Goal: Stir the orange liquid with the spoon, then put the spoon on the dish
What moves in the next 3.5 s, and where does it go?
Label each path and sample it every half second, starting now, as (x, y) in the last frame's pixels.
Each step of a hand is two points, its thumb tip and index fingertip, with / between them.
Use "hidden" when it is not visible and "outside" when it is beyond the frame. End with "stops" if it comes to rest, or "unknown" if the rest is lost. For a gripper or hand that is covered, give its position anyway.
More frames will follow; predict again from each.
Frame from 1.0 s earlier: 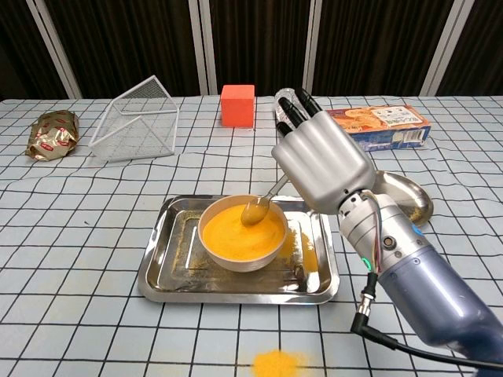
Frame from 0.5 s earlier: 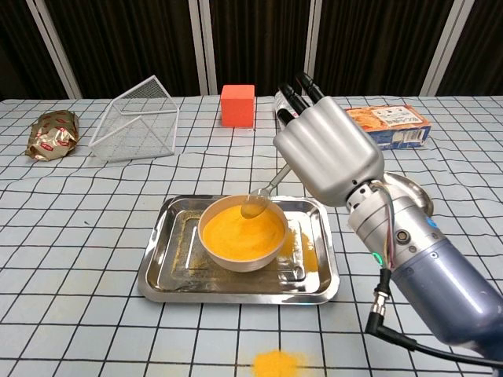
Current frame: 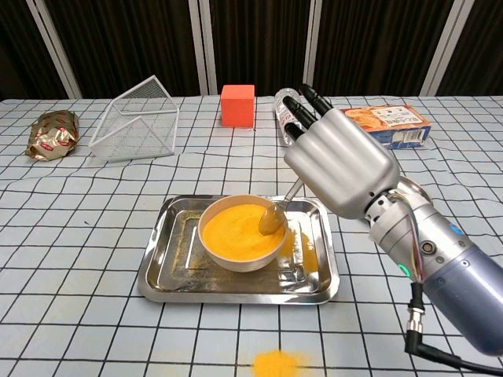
metal spoon: (284, 203) (266, 200) (277, 200) (307, 146) (384, 140) (404, 166) (404, 175) (404, 186)
five-fingered robot hand: (315, 170)/(312, 159) (299, 166)/(296, 155) (311, 167)/(308, 156) (349, 113)/(345, 102) (427, 118)/(423, 106) (447, 148)/(441, 136) (448, 156)/(443, 145) (450, 160)/(456, 129)

